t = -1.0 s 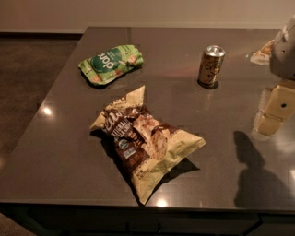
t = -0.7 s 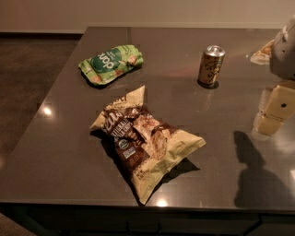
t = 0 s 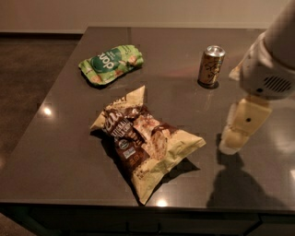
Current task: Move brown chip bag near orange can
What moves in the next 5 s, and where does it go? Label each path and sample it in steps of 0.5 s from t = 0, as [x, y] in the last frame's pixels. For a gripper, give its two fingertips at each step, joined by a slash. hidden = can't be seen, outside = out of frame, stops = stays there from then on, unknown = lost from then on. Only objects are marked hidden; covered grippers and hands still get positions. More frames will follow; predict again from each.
brown chip bag: [144, 141] [144, 141] [144, 141] [144, 140] [143, 137] [150, 126] [162, 111] [175, 100] [185, 92] [199, 87] [208, 87]
robot gripper: [227, 151]/[230, 76] [195, 168]/[207, 97] [179, 176]/[190, 111] [168, 177]/[176, 127] [162, 167]/[166, 149] [168, 155]/[171, 143] [182, 132]/[184, 122] [195, 113]/[197, 104] [206, 102]/[208, 93] [221, 97]/[222, 88] [231, 97]/[232, 88]

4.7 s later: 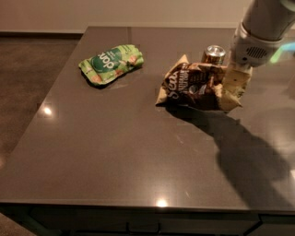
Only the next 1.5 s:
brown chip bag: [204, 86] [210, 87] [216, 88] [220, 89]
orange can: [212, 67] [214, 66] [217, 66] [218, 66]
robot gripper: [226, 96]/[227, 87] [233, 97]/[234, 88] [239, 99]/[240, 90] [244, 100]/[245, 91]

